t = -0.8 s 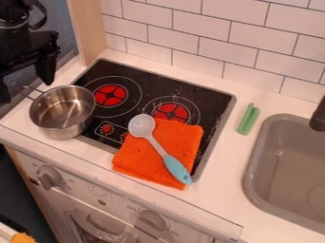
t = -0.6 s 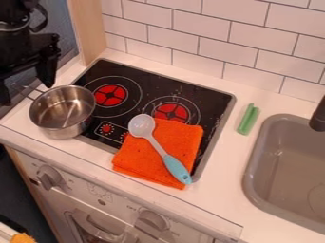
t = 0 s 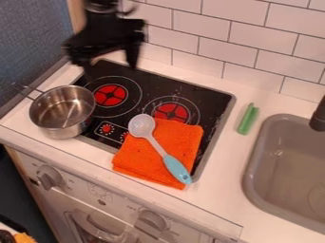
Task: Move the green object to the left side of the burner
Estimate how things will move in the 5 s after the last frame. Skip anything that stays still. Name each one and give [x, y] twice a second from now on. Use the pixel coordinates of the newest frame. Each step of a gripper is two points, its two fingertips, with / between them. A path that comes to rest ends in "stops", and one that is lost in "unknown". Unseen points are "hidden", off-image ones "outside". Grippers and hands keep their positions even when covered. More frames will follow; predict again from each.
green celery stick: [248, 119] [248, 119] [248, 119] [248, 119] [257, 120] [257, 121] [224, 102] [186, 77] [148, 53] [121, 54] [110, 66]
black robot gripper: [90, 81]/[133, 69] [167, 88]/[211, 87] [203, 104]/[243, 107] [231, 120]/[269, 126] [245, 127]/[269, 129] [248, 129]/[264, 131] [216, 110]/[231, 110] [179, 87]/[193, 84] [141, 63]/[154, 58] [115, 63]/[127, 57] [101, 74]/[118, 68]

